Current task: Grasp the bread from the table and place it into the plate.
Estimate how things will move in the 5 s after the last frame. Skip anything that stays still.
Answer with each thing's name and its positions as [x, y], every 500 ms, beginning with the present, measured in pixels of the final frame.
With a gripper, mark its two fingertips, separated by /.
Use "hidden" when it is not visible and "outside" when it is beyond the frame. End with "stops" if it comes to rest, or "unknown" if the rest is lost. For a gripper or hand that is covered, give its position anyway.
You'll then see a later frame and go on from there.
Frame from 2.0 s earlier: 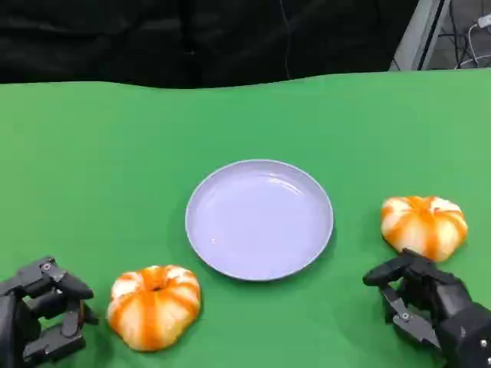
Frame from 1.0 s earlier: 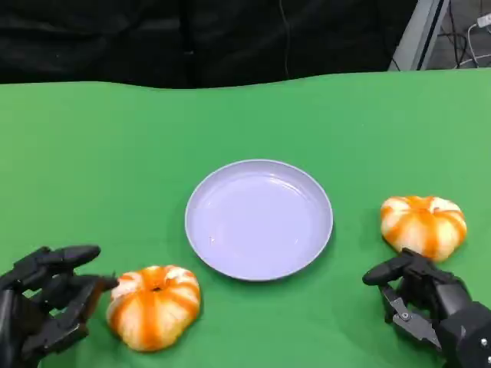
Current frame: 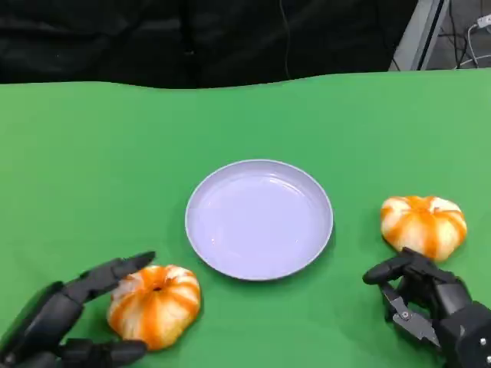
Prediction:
orange and white bread roll: [154, 307] [156, 301] [157, 297] [156, 298] [153, 295] [145, 282] [143, 253] [165, 237] [192, 225] [219, 213] [243, 210]
left gripper: [143, 349]/[152, 255] [165, 353]/[176, 269] [172, 340]/[184, 268] [155, 336]/[185, 274] [158, 323]/[180, 281] [154, 313]/[171, 273] [153, 285]/[169, 245] [174, 270]/[192, 230] [200, 258]/[218, 221] [226, 247]/[245, 212] [248, 243]/[266, 206]

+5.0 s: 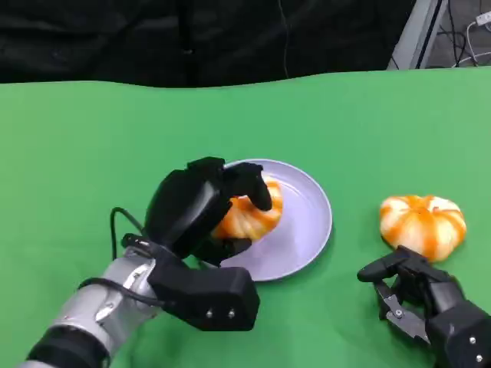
orange and white bread roll: [243, 210] [250, 214] [251, 222] [249, 228] [248, 232] stops
left gripper: [248, 243]/[266, 206] [253, 247]/[275, 211] [262, 245]/[284, 194] [239, 248]/[266, 175] [195, 257]/[228, 163] [148, 271]/[185, 161] [96, 306]/[121, 194] [72, 325]/[86, 213] [68, 331]/[70, 224] [70, 330]/[65, 232] [73, 327]/[70, 253]

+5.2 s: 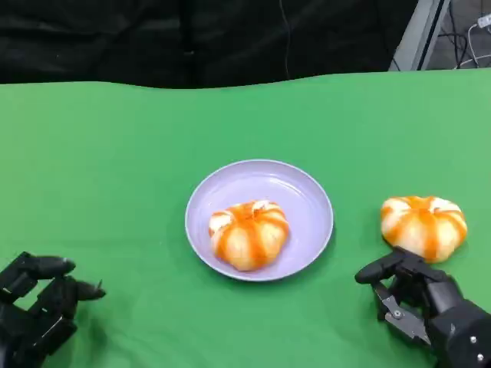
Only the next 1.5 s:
left gripper: [73, 327]/[72, 265] [73, 327]/[73, 274] [73, 327]/[74, 282] [74, 327]/[74, 287]

